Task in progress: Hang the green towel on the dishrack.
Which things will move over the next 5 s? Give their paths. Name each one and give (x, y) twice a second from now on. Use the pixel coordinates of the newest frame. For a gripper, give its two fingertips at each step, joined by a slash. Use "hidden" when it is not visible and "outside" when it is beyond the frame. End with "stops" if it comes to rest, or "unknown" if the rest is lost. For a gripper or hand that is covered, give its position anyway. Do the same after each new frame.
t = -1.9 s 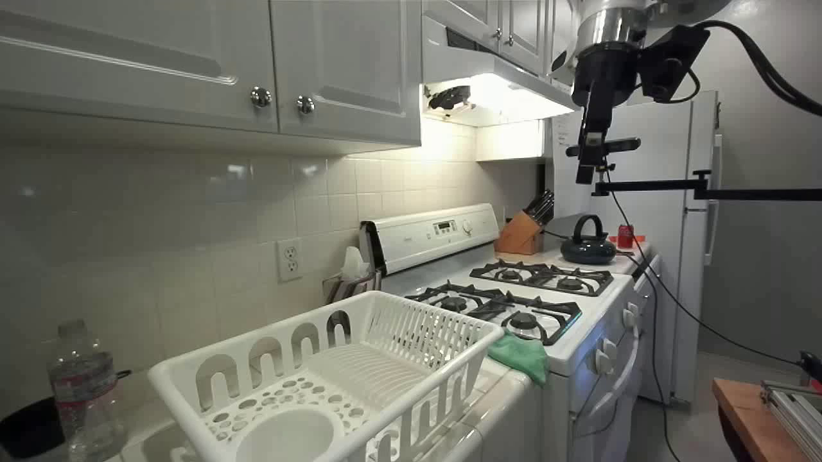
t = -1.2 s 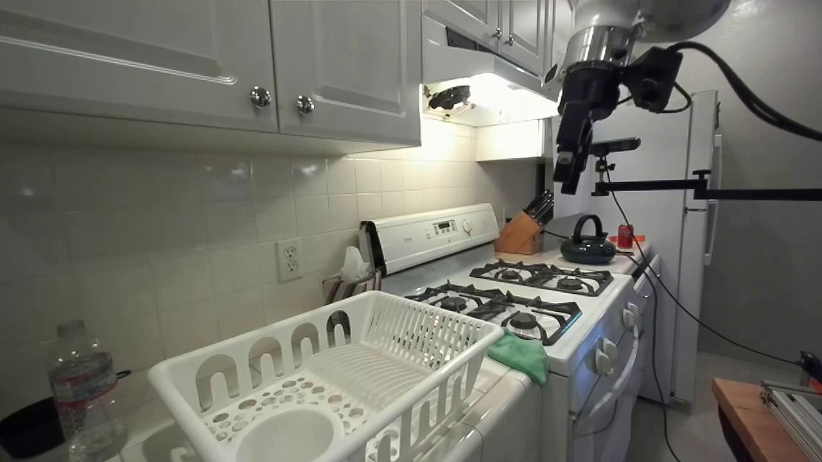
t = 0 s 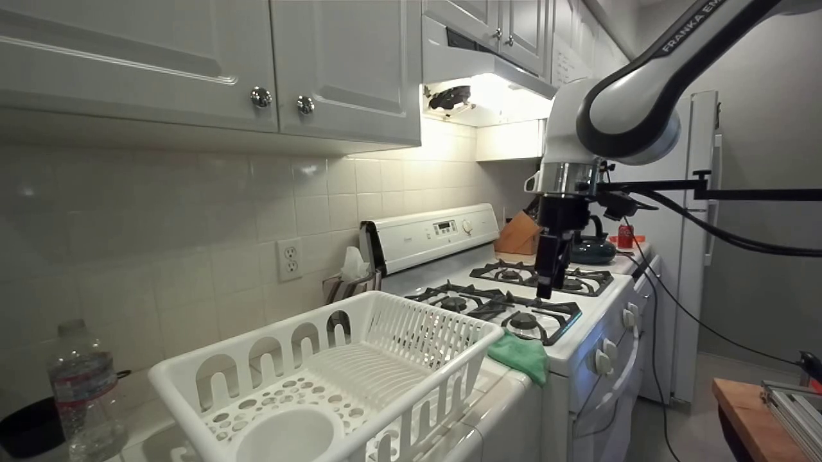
green towel: (518, 355) (518, 355) (518, 355) (518, 355) (518, 355) (518, 355) (518, 353) (518, 352) (523, 346) (518, 331) (499, 306)
gripper: (556, 288)/(543, 297) (558, 305)/(548, 317) (559, 310)/(549, 324) (554, 328)/(544, 347) (550, 341)/(540, 364) (539, 345)/(528, 368) (531, 356)/(524, 373) (528, 361)/(527, 365) (538, 349)/(538, 350) (536, 320)/(536, 321) (508, 282)/(507, 283)

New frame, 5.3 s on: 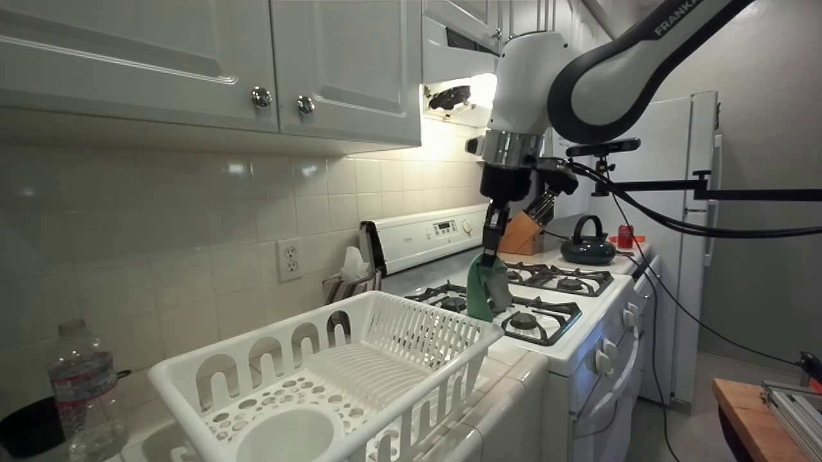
green towel: (487, 289) (458, 302) (429, 315) (423, 329) (432, 342) (440, 353) (444, 366) (445, 376) stops
gripper: (487, 263)/(487, 264) (458, 250)/(458, 251) (441, 267)/(441, 268) (430, 295)/(430, 297) (442, 311)/(442, 314) (458, 320)/(459, 323) (459, 318)/(461, 332) (459, 304)/(465, 339) (482, 303)/(485, 335) (489, 313)/(489, 343) (486, 336)/(484, 369)

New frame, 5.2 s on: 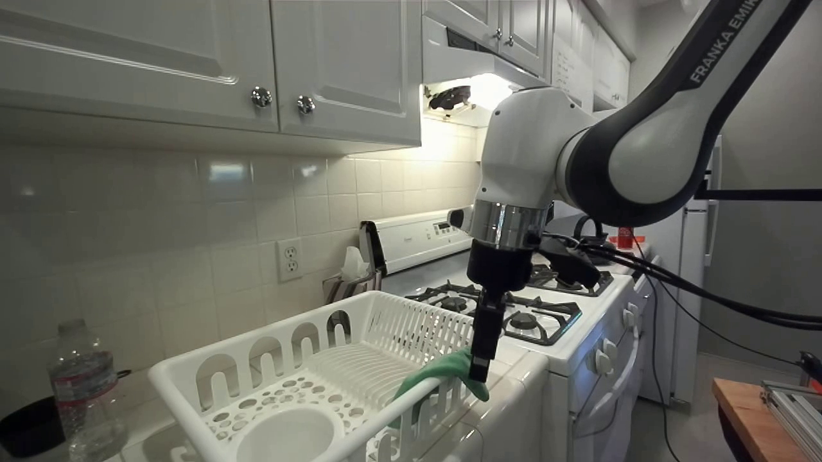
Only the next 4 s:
gripper: (482, 345)/(477, 377) (477, 363)/(471, 390) (477, 378)/(474, 388) (478, 384)/(478, 386) (492, 396)/(492, 398) (499, 403)/(499, 404) (501, 398)/(500, 409) (510, 361)/(509, 387) (511, 313)/(502, 333)

